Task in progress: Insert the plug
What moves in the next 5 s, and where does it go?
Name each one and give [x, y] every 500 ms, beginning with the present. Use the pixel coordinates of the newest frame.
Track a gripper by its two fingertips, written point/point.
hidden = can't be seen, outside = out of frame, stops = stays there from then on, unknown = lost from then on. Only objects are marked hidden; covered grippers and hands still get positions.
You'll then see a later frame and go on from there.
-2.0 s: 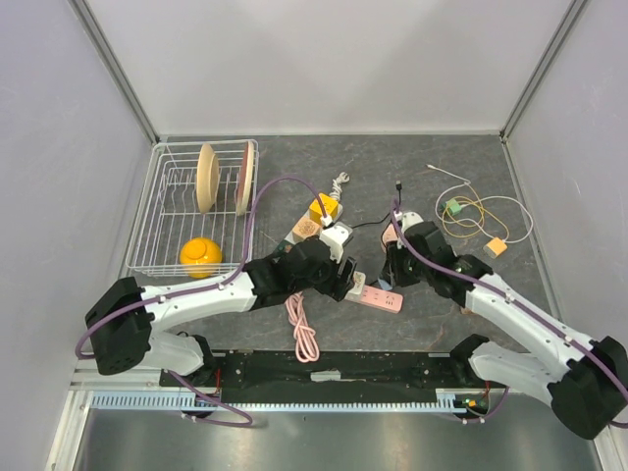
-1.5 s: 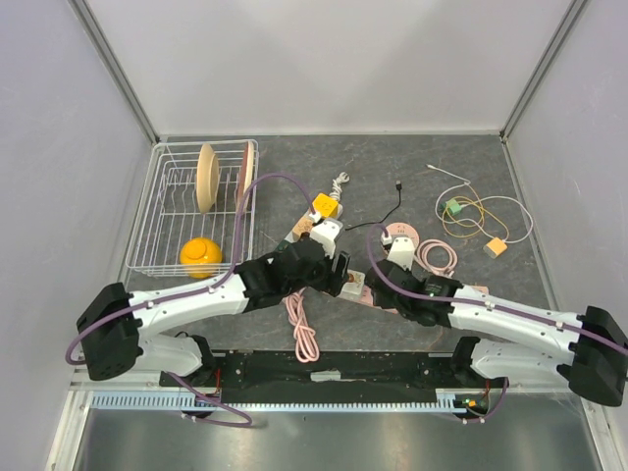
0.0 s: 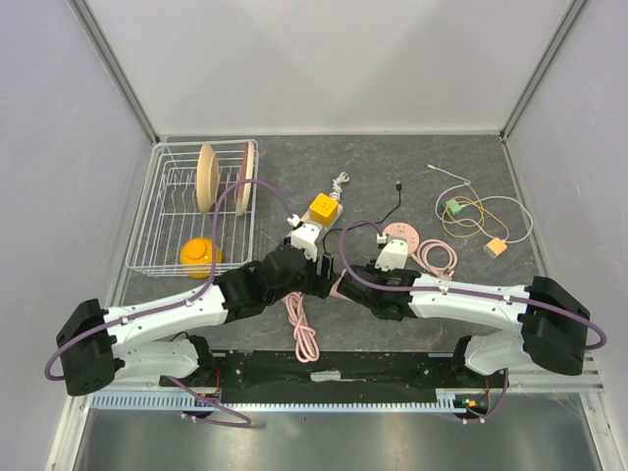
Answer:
blue charger plug: hidden hidden hidden [375, 291] [375, 291] [373, 284] [361, 254] [360, 251] [359, 248] [358, 245] [358, 241]
pink power strip: [361, 293] [361, 293] [361, 293] [361, 293] [361, 293] [362, 285] [357, 250] [357, 247] [356, 244] [355, 241] [355, 238]
white cube adapter: hidden [349, 281] [349, 281] [349, 281] [350, 280] [351, 269] [351, 230] [351, 227] [350, 224] [350, 221] [350, 218]
white power strip with coloured cubes: [303, 242] [303, 242] [303, 242] [303, 242] [303, 242] [303, 233] [308, 189] [309, 186] [309, 183] [310, 181] [310, 178]
round pink socket: [400, 239] [400, 239] [400, 239] hidden [400, 239] [400, 240] [399, 241] [397, 245] [395, 249] [393, 253] [391, 257]
robot's left gripper: [313, 265]/[337, 275] [308, 264]/[331, 274] [306, 263]/[330, 273] [308, 260]/[333, 270] [282, 308]/[306, 316] [294, 293]/[297, 294] [310, 210]/[313, 211] [302, 172]/[321, 177] [349, 197]/[371, 210] [359, 239]/[378, 255] [346, 240]/[367, 255]
robot's right gripper: [374, 288]/[382, 289] [375, 290]/[383, 292] [373, 289]/[383, 291] [370, 256]/[404, 264] [394, 241]/[430, 249] [403, 236]/[438, 244] [415, 231]/[449, 241] [430, 232]/[458, 247] [422, 238]/[447, 249] [418, 236]/[424, 239] [409, 242]/[414, 244]

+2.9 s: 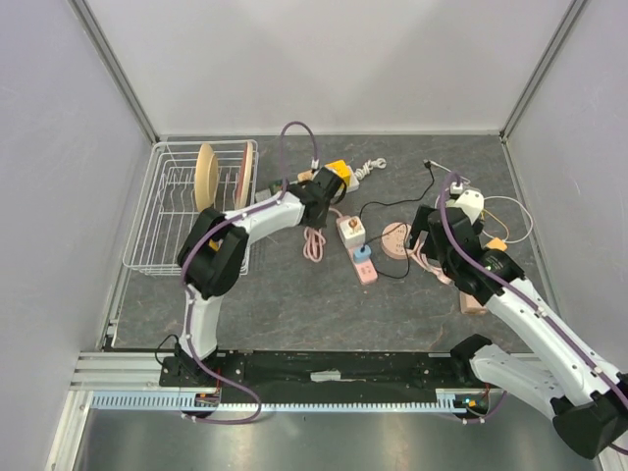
blue charger plug: [361, 254] [360, 251] [359, 248] [359, 245] [358, 242] [357, 239] [356, 236] [355, 233] [354, 230] [354, 227] [353, 224]
pink power strip: [357, 250] [357, 247] [356, 245] [355, 242] [355, 239] [354, 236] [354, 233] [353, 230] [353, 227] [352, 225] [352, 222]
white cube adapter: [351, 231] [351, 228] [350, 225] [350, 222] [350, 219] [349, 216] [349, 213] [348, 210] [348, 207] [348, 204] [347, 201]
white power strip with coloured cubes: [308, 189] [309, 187] [309, 184] [310, 181] [310, 178] [311, 175] [311, 173] [312, 170] [312, 167] [312, 164] [313, 162]
round pink socket: [399, 240] [397, 244] [395, 249] [393, 253] [391, 257] [389, 261] [387, 265] [385, 269] [383, 273] [381, 277] [379, 281]
robot's left gripper: [309, 222]/[312, 223] [305, 171]/[321, 175] [332, 182]/[355, 193] [362, 239]/[381, 255] [347, 240]/[368, 254] [340, 242]/[361, 256] [336, 246]/[357, 259] [335, 247]/[356, 261] [333, 248]/[354, 261] [315, 239]/[338, 250] [279, 236]/[303, 243]
robot's right gripper: [412, 232]/[447, 241] [428, 230]/[457, 245] [422, 238]/[447, 251] [419, 236]/[427, 239] [409, 242]/[414, 243] [410, 243]/[415, 244] [410, 243]/[417, 244] [413, 246]/[419, 247] [413, 250]/[414, 250] [371, 223]/[371, 223] [298, 166]/[298, 166]

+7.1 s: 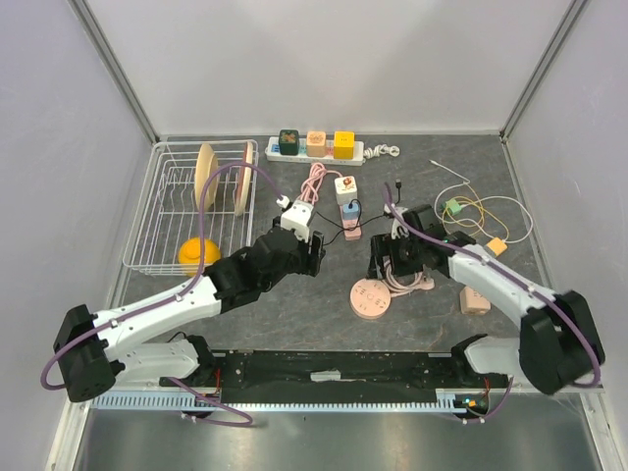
yellow charger plug: [495, 247] [495, 247] [495, 247] [493, 246] [491, 245] [475, 232] [443, 207] [408, 210] [390, 225] [386, 225] [383, 222]
robot's left gripper: [301, 241]/[324, 250] [278, 244]/[301, 252] [259, 242]/[283, 250] [260, 244]/[284, 252] [261, 245]/[285, 253] [262, 245]/[286, 253] [276, 244]/[299, 252] [302, 238]/[324, 246] [330, 239]/[350, 244] [358, 232]/[378, 237] [375, 226]/[391, 231]
robot's right gripper: [367, 276]/[391, 271] [446, 218]/[478, 231] [491, 241]/[517, 262] [488, 242]/[508, 257] [489, 240]/[501, 249] [479, 229]/[491, 238] [432, 205]/[444, 211] [403, 188]/[414, 191] [387, 218]/[398, 222] [383, 222]/[392, 227] [383, 219]/[391, 225]

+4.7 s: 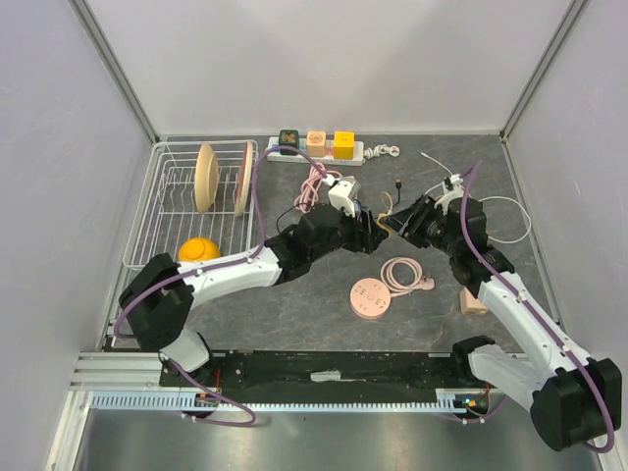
yellow charger plug: [384, 223] [383, 221] [374, 232] [376, 236] [377, 238] [377, 239] [385, 245] [383, 262] [378, 279] hidden hidden
robot's left gripper: [368, 227]/[387, 233] [382, 227]/[387, 229] [371, 235]/[376, 241] [373, 237]/[378, 244] [374, 238]/[379, 245] [374, 238]/[379, 245] [355, 223]/[374, 243] [309, 238]/[334, 248] [299, 256]/[323, 262] stops
robot's right gripper: [383, 220]/[391, 226] [382, 219]/[391, 225] [376, 217]/[390, 226] [377, 223]/[389, 231] [375, 229]/[386, 236] [376, 232]/[382, 236] [382, 234]/[391, 236] [378, 260]/[391, 259] [371, 272]/[385, 269] [359, 281]/[371, 273] [356, 286]/[367, 277]

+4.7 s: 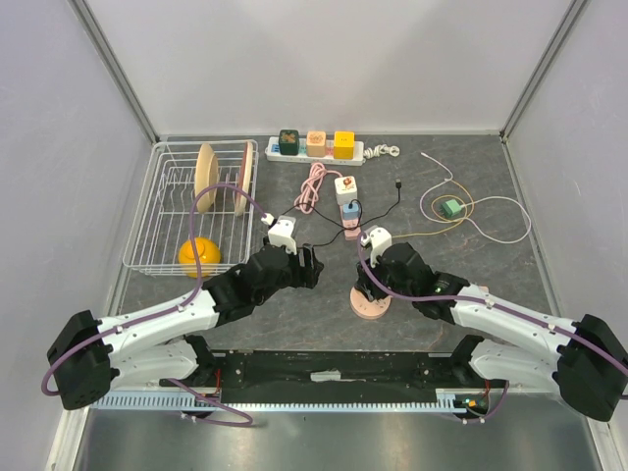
round pink socket: [370, 298] [370, 298] [370, 299] [370, 300] [372, 301] [377, 303] [378, 304] [379, 305] [380, 305] [385, 303] [387, 303]
robot's left gripper: [298, 258]/[322, 264] [298, 258]/[322, 264] [299, 259]/[322, 264] [299, 259]/[322, 264] [299, 259]/[322, 264] [298, 263]/[321, 268] [303, 265]/[326, 271] [304, 267]/[327, 273] [304, 267]/[328, 273] [308, 265]/[331, 271] [312, 264]/[335, 271]
robot's right gripper: [357, 284]/[368, 276] [357, 286]/[368, 277] [354, 288]/[364, 277] [355, 288]/[364, 277] [353, 291]/[359, 279] [361, 296]/[367, 282] [365, 300]/[371, 283] [367, 302]/[371, 287] [367, 303]/[370, 287] [370, 301]/[373, 285] [378, 308]/[384, 282]

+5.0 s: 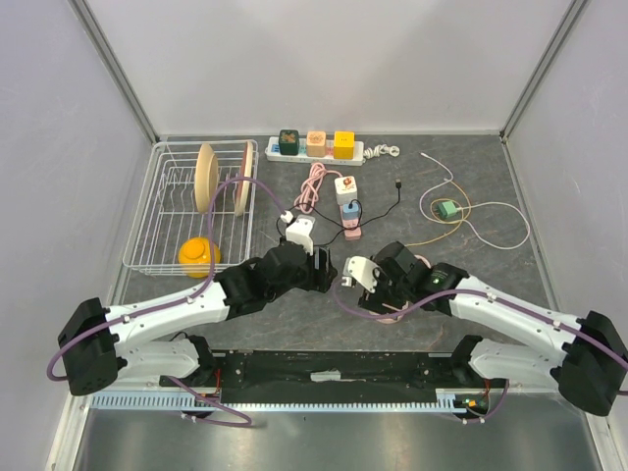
robot's left gripper: [312, 264]/[336, 271] [333, 276]/[355, 286] [354, 278]/[376, 287] [355, 283]/[376, 290] [349, 280]/[373, 286] [356, 289]/[380, 293] [359, 289]/[381, 293] [362, 289]/[382, 293] [367, 287]/[381, 290] [375, 293]/[386, 298] [375, 295]/[384, 298]
robot's right gripper: [377, 307]/[384, 281] [373, 284]/[392, 254] [387, 258]/[418, 252] [397, 258]/[426, 263] [399, 259]/[426, 264] [400, 260]/[428, 265] [399, 258]/[427, 264] [399, 260]/[426, 266] stops

